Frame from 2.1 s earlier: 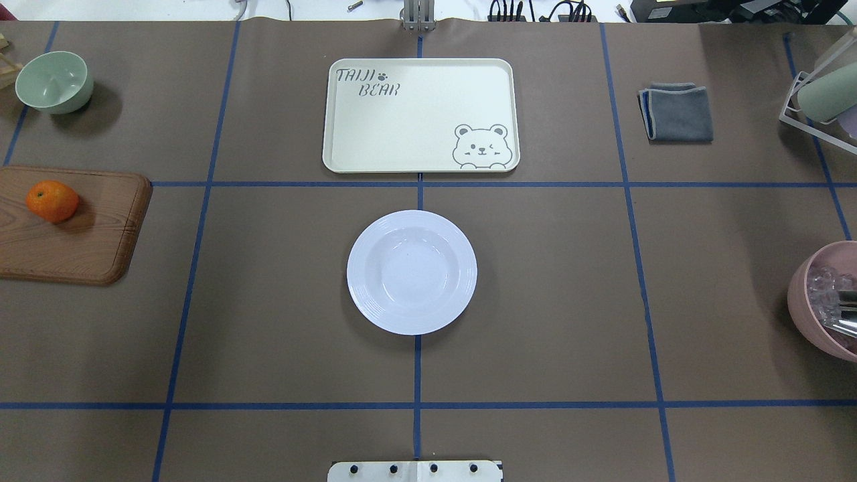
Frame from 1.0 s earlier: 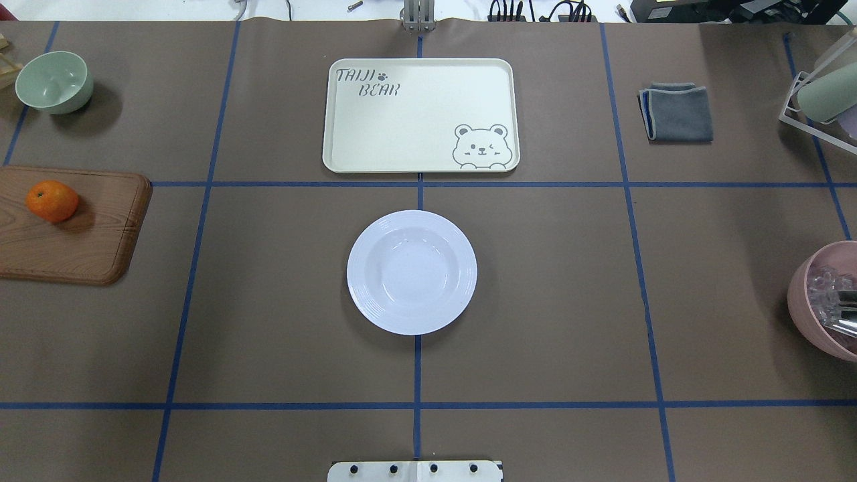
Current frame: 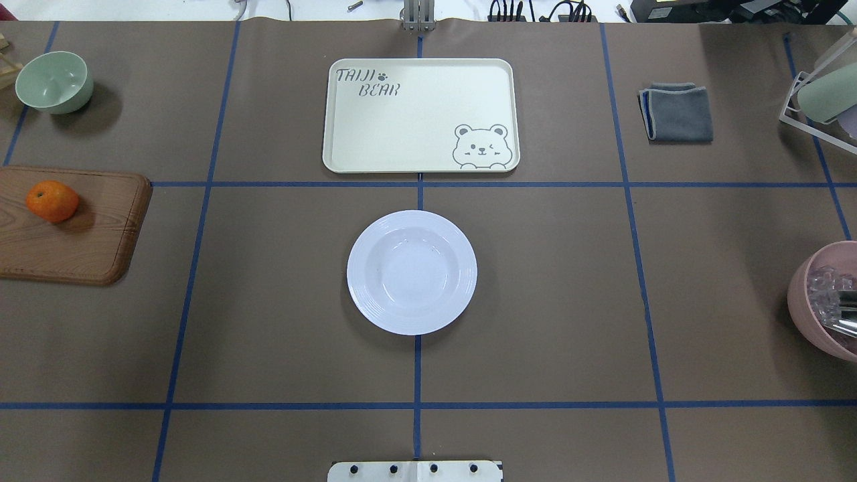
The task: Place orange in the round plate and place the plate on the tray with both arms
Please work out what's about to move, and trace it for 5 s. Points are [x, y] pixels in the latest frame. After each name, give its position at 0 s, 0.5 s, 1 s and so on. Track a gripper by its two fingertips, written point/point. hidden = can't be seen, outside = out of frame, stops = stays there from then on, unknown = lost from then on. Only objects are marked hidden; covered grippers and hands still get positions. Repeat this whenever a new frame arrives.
orange: [52, 201] [52, 201] [52, 201] [52, 201] [52, 201] [52, 201] [55, 200] [88, 191] [194, 174] [331, 200] [396, 241]
robot's left gripper: outside outside outside/[12, 182] [3, 186]/[50, 192] [19, 195]/[66, 201] [28, 195]/[74, 202] [34, 196]/[78, 203] [65, 183]/[100, 186] [184, 178]/[219, 169] [318, 203]/[355, 188] [386, 255]/[423, 241]
robot's right gripper: outside outside [847, 227]/outside [838, 228]/outside [832, 229]/outside [823, 226]/outside [819, 223]/outside [818, 220]/outside [793, 212]/[837, 200] [709, 229]/[751, 220] [622, 249]/[665, 249]

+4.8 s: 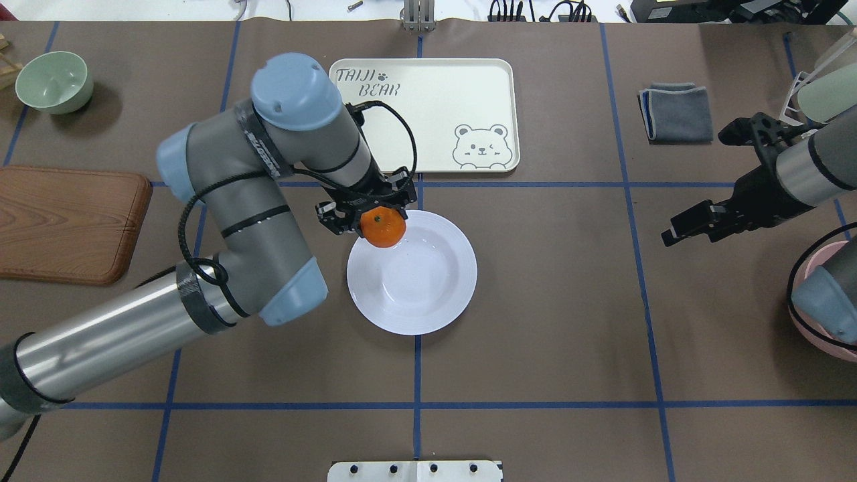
orange: [383, 225] [410, 257] [412, 263] stops
robot's left gripper: [364, 232]/[402, 216] [394, 264]/[431, 251] [393, 266]/[429, 254] [393, 268]/[429, 257] [387, 267]/[434, 253] [369, 261]/[418, 247] [341, 245]/[391, 230] [318, 235]/[369, 219] [310, 234]/[361, 219] stops
robot's right gripper: [663, 241]/[705, 237] [586, 257]/[629, 258] [529, 256]/[574, 260] [512, 262]/[554, 268] [494, 259]/[533, 272] [467, 262]/[500, 285] [453, 275]/[481, 302] [455, 276]/[481, 302] [450, 285]/[472, 309] [450, 286]/[471, 306] [450, 283]/[472, 301]

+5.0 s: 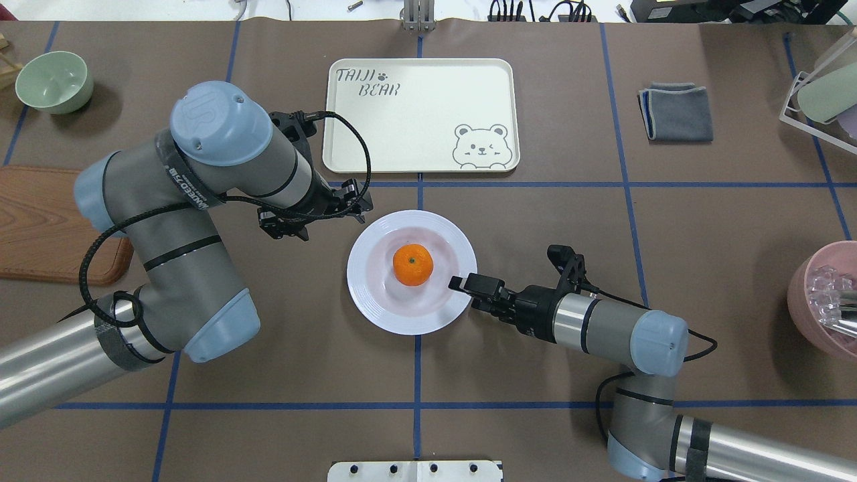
orange: [412, 265] [412, 265] [407, 261] [395, 249] [390, 213] [405, 139] [419, 98] stops
white round plate: [411, 272] [411, 272] [407, 269] [400, 258] [403, 226] [415, 153] [420, 108] stops
robot's left gripper: [309, 234]/[360, 219] [308, 233]/[360, 218] [309, 234]/[360, 219] [309, 230]/[360, 214] [306, 228]/[358, 212] [305, 228]/[357, 212] [304, 229]/[356, 213] [305, 231]/[357, 216] [296, 229]/[349, 215] [235, 224]/[288, 218] [134, 210]/[190, 213]
robot's right gripper: [450, 282]/[471, 300] [447, 275]/[466, 292] [440, 272]/[452, 283] [440, 267]/[441, 268] [446, 236]/[447, 238] [447, 171]/[447, 172] [440, 129]/[441, 131] [433, 122]/[435, 133] [454, 127]/[466, 169] [538, 124]/[561, 162] [696, 95]/[730, 119]

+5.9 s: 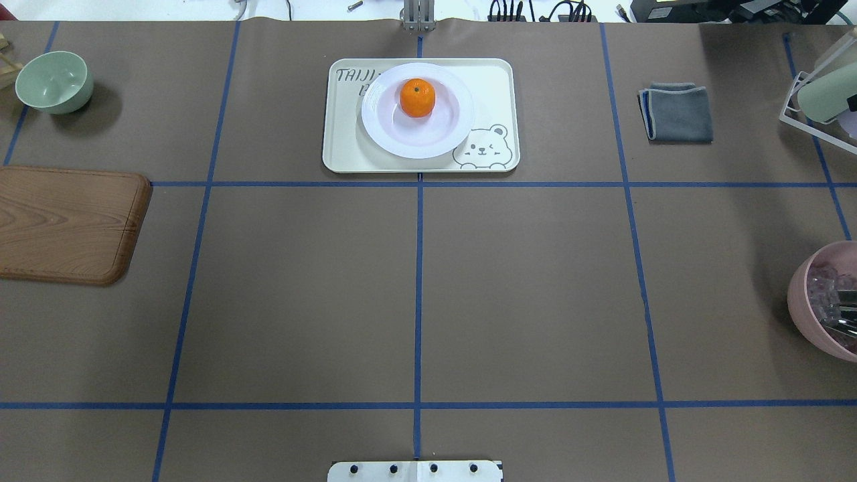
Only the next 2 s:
robot's right gripper: [849, 105]/outside outside outside outside outside

